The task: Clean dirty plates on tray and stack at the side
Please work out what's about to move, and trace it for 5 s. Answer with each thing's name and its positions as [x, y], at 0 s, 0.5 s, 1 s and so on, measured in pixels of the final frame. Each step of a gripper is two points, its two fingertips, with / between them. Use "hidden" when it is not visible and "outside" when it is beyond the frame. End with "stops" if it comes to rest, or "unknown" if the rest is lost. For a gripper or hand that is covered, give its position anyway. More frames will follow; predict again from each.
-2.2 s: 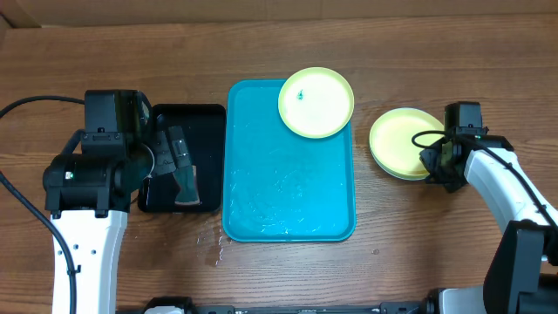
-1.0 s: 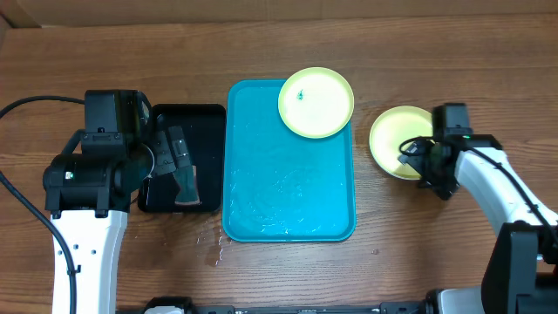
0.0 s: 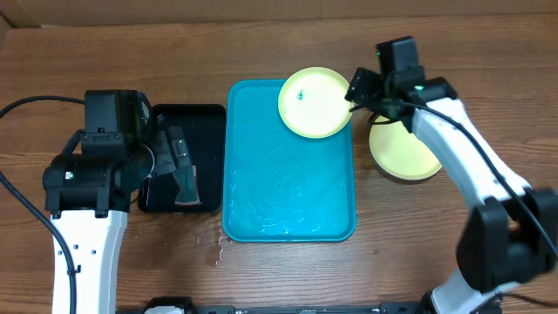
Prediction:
yellow plate with green smear: [316, 102] [316, 102] [316, 102] [316, 102] [316, 102] [304, 118] [292, 135] [287, 150] [287, 159] stops
robot's right gripper: [351, 88]/[379, 101] [351, 98]/[365, 103] [347, 99]/[355, 101] [352, 98]/[356, 99] [353, 103]/[356, 103] [350, 109]/[351, 109] [335, 135]/[335, 135] [324, 159]/[324, 159] [326, 170]/[326, 170] [320, 164]/[336, 167] [323, 170]/[326, 170]

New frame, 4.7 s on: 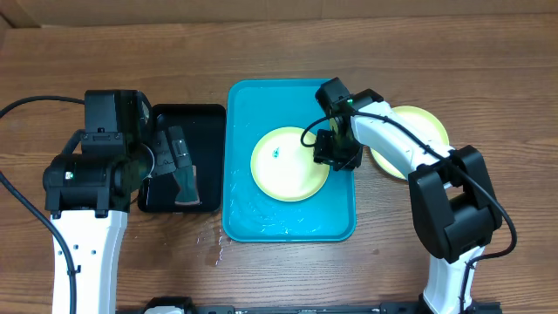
robot's left gripper: [128, 158]/[179, 144] [128, 158]/[179, 144] [128, 158]/[179, 144] [128, 158]/[179, 144] [128, 158]/[179, 144] [127, 154]/[178, 140] [123, 149]/[174, 135] [156, 151]/[197, 140] [175, 173]/[200, 166] [177, 180]/[197, 174] [182, 182]/[196, 178]
robot's right gripper: [320, 163]/[336, 167] [322, 166]/[322, 166] [313, 170]/[325, 173] [319, 171]/[319, 171] [319, 166]/[331, 169] stops

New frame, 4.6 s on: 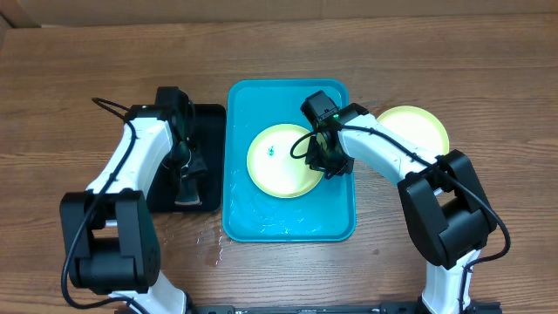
green and pink sponge: [186, 185] [186, 185] [186, 186] [178, 170] [175, 154] [187, 154] [195, 158] [195, 158] [195, 158] [195, 158] [195, 151]
robot's left gripper: [179, 181]/[196, 177] [183, 183]/[196, 179] [184, 187]/[192, 184] [177, 176]/[177, 176] [179, 144]/[179, 144] [195, 153]/[195, 153] stops

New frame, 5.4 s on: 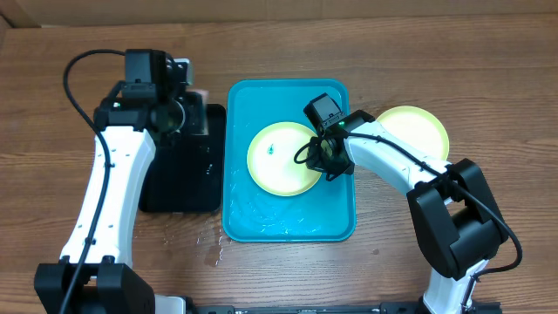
yellow plate with green smear: [285, 159] [281, 161] [278, 165] [276, 167] stops
green and pink sponge: [197, 113] [251, 140] [275, 144] [274, 141] [271, 146] [268, 149] [266, 151] [264, 152] [262, 152] [256, 159] [257, 163]
robot's left gripper: [199, 115]/[199, 115] [258, 146]/[259, 146] [274, 146]/[274, 146] [273, 141]/[273, 142] [269, 145]/[269, 145] [266, 149]/[266, 149] [265, 151]/[265, 151] [264, 151]/[265, 151] [261, 152]/[262, 152] [256, 156]/[257, 156] [258, 165]/[259, 165]
robot's right gripper: [323, 166]/[324, 166] [321, 167]/[322, 167] [316, 173]/[316, 173] [315, 173]/[316, 173] [313, 173]/[318, 174] [315, 173]/[315, 173] [309, 175]/[321, 177] [314, 178]/[315, 178] stops

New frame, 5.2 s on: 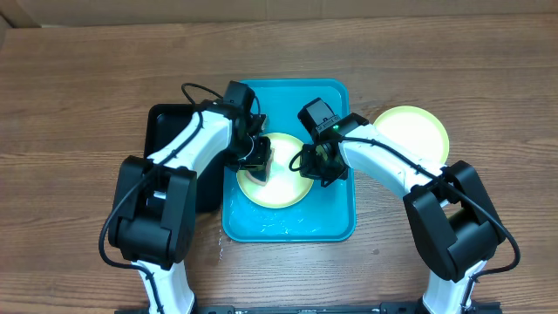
green and pink sponge: [259, 164] [258, 162] [258, 161] [258, 158] [264, 152] [255, 151] [254, 160] [275, 168] [267, 154] [260, 157] [267, 166]
robot's left gripper: [262, 167]/[263, 167] [268, 150]/[268, 150] [258, 154]/[258, 154] [259, 163]/[259, 163] [272, 151]/[272, 151] [255, 152]/[255, 152] [256, 163]/[256, 163] [281, 176]/[281, 176] [268, 153]/[268, 153] [260, 160]/[260, 160] [263, 162]/[263, 162]

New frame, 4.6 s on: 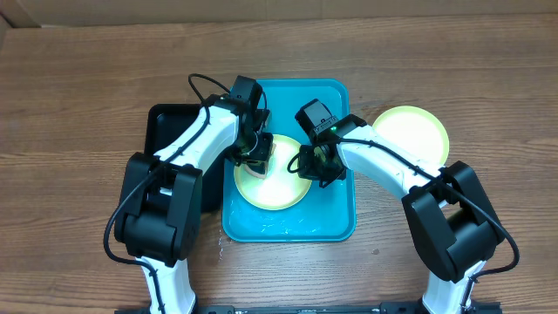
green and pink sponge: [259, 159] [269, 168] [272, 169] [266, 162] [262, 165] [260, 171] [259, 166] [263, 149] [258, 157] [263, 173] [275, 159]
robot's left gripper: [261, 161]/[261, 161] [266, 163]/[267, 163] [277, 165]/[277, 165] [266, 161]/[267, 161] [264, 165]/[264, 165] [263, 172]/[263, 172] [258, 171]/[258, 171] [263, 148]/[264, 148] [255, 163]/[255, 163] [269, 174]/[269, 174] [275, 159]/[275, 159]

